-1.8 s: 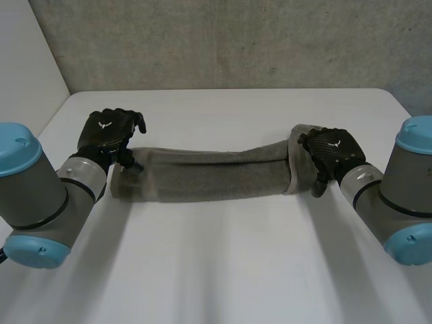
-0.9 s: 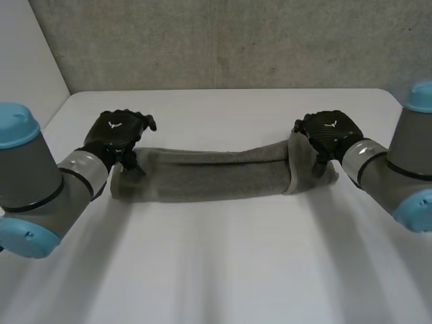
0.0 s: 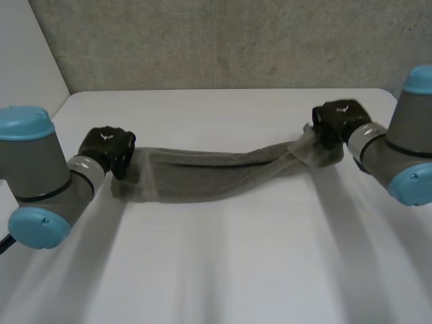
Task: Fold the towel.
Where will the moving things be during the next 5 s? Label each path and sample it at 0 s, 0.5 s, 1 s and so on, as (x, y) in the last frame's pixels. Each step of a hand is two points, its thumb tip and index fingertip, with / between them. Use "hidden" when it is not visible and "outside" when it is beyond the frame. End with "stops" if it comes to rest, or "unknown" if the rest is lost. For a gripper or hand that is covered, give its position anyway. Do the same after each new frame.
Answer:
grey towel: (223, 169) (267, 150) (270, 170) (273, 191) (254, 185) (235, 178) (224, 177) stops
left robot hand: (121, 177)/(130, 157) (124, 143)/(128, 121) (141, 173)/(149, 152) (158, 203)/(170, 184) (143, 182)/(153, 158) (128, 161)/(135, 132) (116, 160)/(126, 116) (114, 200)/(134, 139) (118, 231)/(146, 175) (122, 223)/(146, 174) (129, 207)/(149, 168)
right robot hand: (328, 145)/(317, 132) (378, 74)/(370, 57) (378, 120)/(368, 102) (378, 165)/(367, 147) (362, 158)/(355, 135) (346, 150)/(344, 122) (342, 149)/(333, 110) (337, 162)/(312, 122) (315, 169)/(292, 148) (330, 156)/(315, 135) (341, 154)/(328, 132)

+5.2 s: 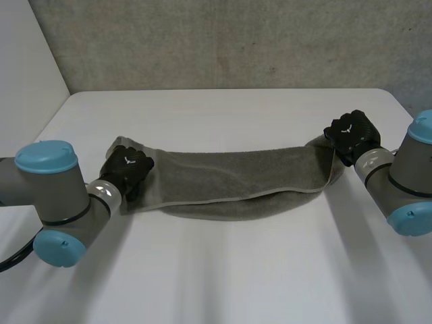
grey towel: (225, 180) (225, 180) (233, 164) (260, 108) (252, 139) (246, 162) (237, 147) (226, 124) (225, 171) (225, 171) (222, 163)
left robot hand: (132, 198)/(151, 165) (136, 202)/(156, 169) (136, 183)/(152, 151) (124, 104)/(130, 70) (116, 128)/(125, 107) (108, 125)/(119, 106) (120, 129)/(130, 110) (117, 152)/(133, 125) (129, 198)/(152, 161) (152, 191)/(172, 152) (155, 179)/(171, 144)
right robot hand: (342, 157)/(328, 136) (343, 156)/(329, 134) (350, 136)/(338, 113) (376, 62)/(369, 36) (374, 83)/(364, 58) (387, 92)/(372, 71) (348, 112)/(334, 90) (339, 143)/(323, 114) (330, 196)/(312, 166) (330, 200)/(311, 170) (337, 182)/(319, 151)

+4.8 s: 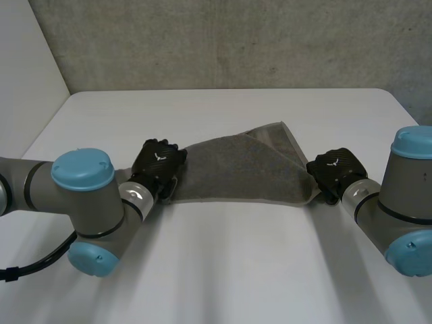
grey towel: (225, 171) (219, 152) (213, 132) (232, 95) (229, 118) (226, 97) (228, 116) (230, 135) (232, 153) (236, 171) (237, 173)
left robot hand: (165, 195)/(182, 160) (140, 156)/(154, 119) (115, 116)/(126, 78) (59, 31)/(77, 8) (107, 69)/(117, 30) (115, 101)/(126, 78) (108, 130)/(121, 103) (100, 159)/(116, 128) (94, 181)/(112, 147) (90, 176)/(109, 142) (99, 161)/(114, 129)
right robot hand: (330, 200)/(311, 170) (347, 154)/(331, 124) (364, 107)/(351, 77) (412, 24)/(402, 3) (364, 47)/(355, 17) (350, 111)/(335, 82) (360, 132)/(347, 103) (370, 153)/(358, 123) (380, 169)/(367, 140) (388, 166)/(372, 144) (374, 150)/(358, 128)

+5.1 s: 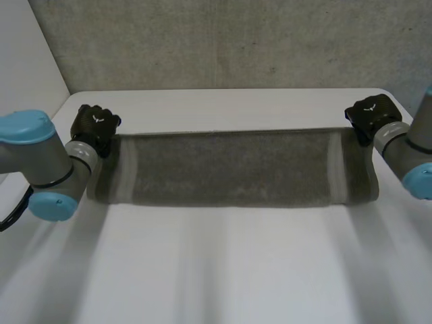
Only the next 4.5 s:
grey towel: (236, 169) (236, 174) (236, 174) (279, 182) (323, 190) (303, 189) (284, 187) (262, 183) (245, 187) (243, 188)
left robot hand: (105, 155)/(117, 124) (111, 158)/(122, 104) (119, 171)/(126, 107) (120, 174)/(126, 108) (121, 177)/(126, 110) (154, 178)/(164, 110) (187, 178)/(202, 110) (180, 157)/(189, 84) (166, 141)/(169, 64) (201, 196)/(211, 131)
right robot hand: (364, 143)/(350, 119) (360, 151)/(347, 105) (370, 184)/(354, 140) outside outside outside outside (294, 184)/(277, 158) (262, 180)/(232, 139) (276, 203)/(256, 155)

